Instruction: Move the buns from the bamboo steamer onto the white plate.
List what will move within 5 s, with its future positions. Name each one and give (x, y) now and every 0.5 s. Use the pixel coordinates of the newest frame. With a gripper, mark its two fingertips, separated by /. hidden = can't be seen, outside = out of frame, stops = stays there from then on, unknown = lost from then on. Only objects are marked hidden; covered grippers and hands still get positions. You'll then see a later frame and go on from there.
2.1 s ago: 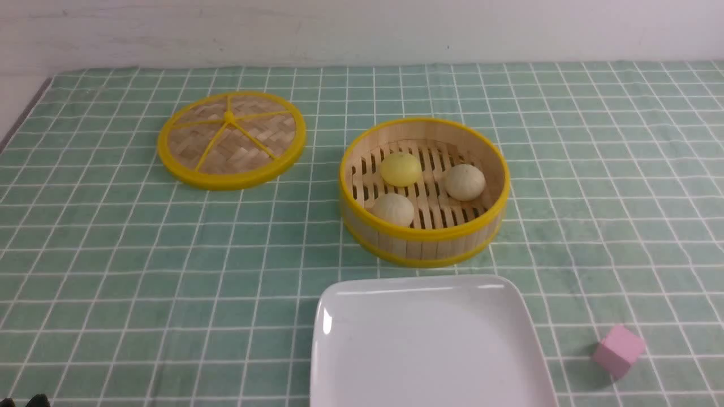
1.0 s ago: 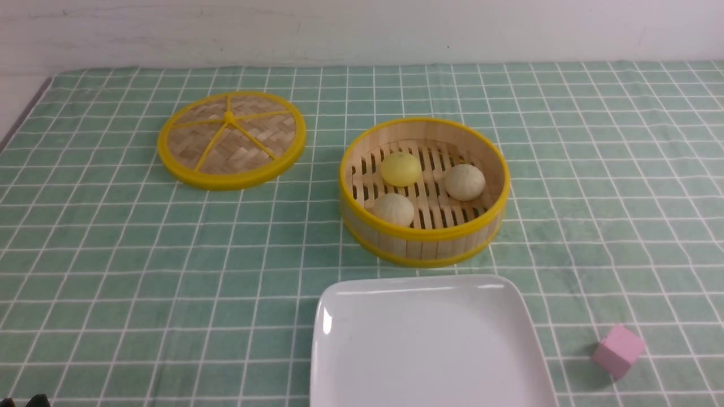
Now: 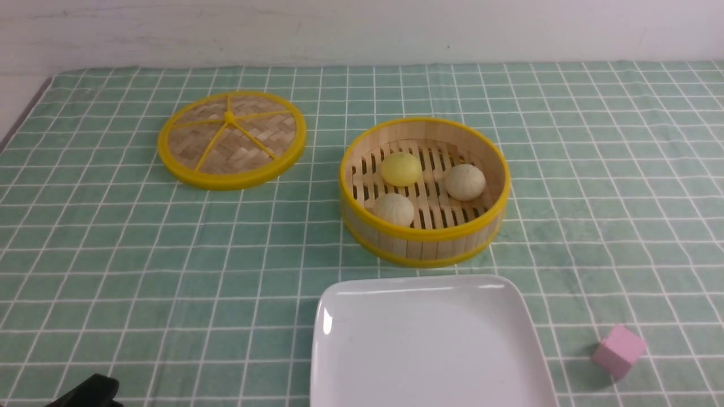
beige bun: (464, 182) (464, 182) (464, 182) (464, 182) (464, 182) (494, 173) (503, 233) (484, 341) stops
beige bun: (393, 211) (393, 211) (393, 211) (393, 211) (393, 211) (393, 211) (393, 211) (393, 211) (393, 211) (393, 211) (388, 187)
robot's left gripper: (107, 404)/(104, 384) (94, 390)/(93, 371) (107, 380)/(107, 380) outside outside outside (131, 391)/(137, 389) (131, 337)/(139, 333) (299, 244)/(299, 244) (388, 177)/(414, 183) (392, 204)/(399, 206)
robot's right gripper: outside outside outside (503, 234)/(512, 232) (466, 161)/(497, 152) (482, 166)/(484, 166) (480, 324)/(485, 323) (508, 275)/(531, 264) outside outside (720, 366)/(721, 366)

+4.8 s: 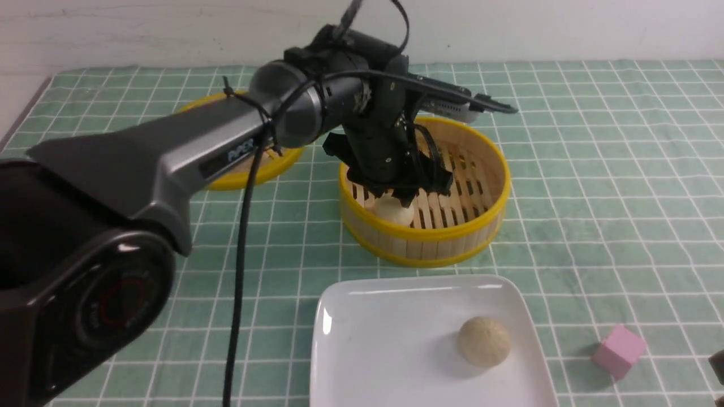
beige bun: (393, 211) (380, 151) (392, 288) (401, 334) stops
yellow bun: hidden (400, 170) hidden (400, 170) (400, 170) (398, 171) (385, 203) (357, 283) (354, 320) (354, 327) (354, 331)
robot's left gripper: (387, 190)/(412, 199) (383, 139)/(385, 140) (373, 292)/(376, 292) (391, 302)/(420, 304) (414, 146)/(416, 145) (394, 158)/(423, 159) (387, 130)/(389, 130) (342, 279)/(344, 279) (349, 318)/(360, 319) (341, 279)/(376, 285) (343, 263)/(378, 269)
robot's right gripper: (720, 367)/(721, 366) (719, 367)/(721, 365) (710, 359)/(713, 358) (698, 343)/(703, 340) (698, 342)/(704, 339) (698, 342)/(705, 339) (697, 343)/(706, 338) (689, 333)/(699, 328) outside outside (719, 358)/(719, 358)

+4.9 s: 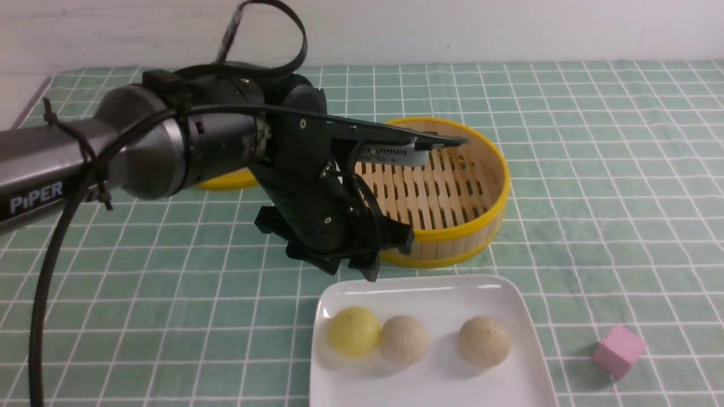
robot's left gripper: (340, 267)/(376, 273) (345, 260)/(379, 265) (348, 260)/(380, 265) (349, 260)/(380, 265) (356, 255)/(380, 258) (355, 242)/(359, 242) (250, 176)/(254, 177) (181, 309)/(182, 309) (183, 367)/(185, 368) (143, 363)/(146, 364) outside
robot's right gripper: outside (718, 325)/(719, 324) (708, 316)/(708, 316) (707, 316)/(708, 315) outside outside outside outside stops

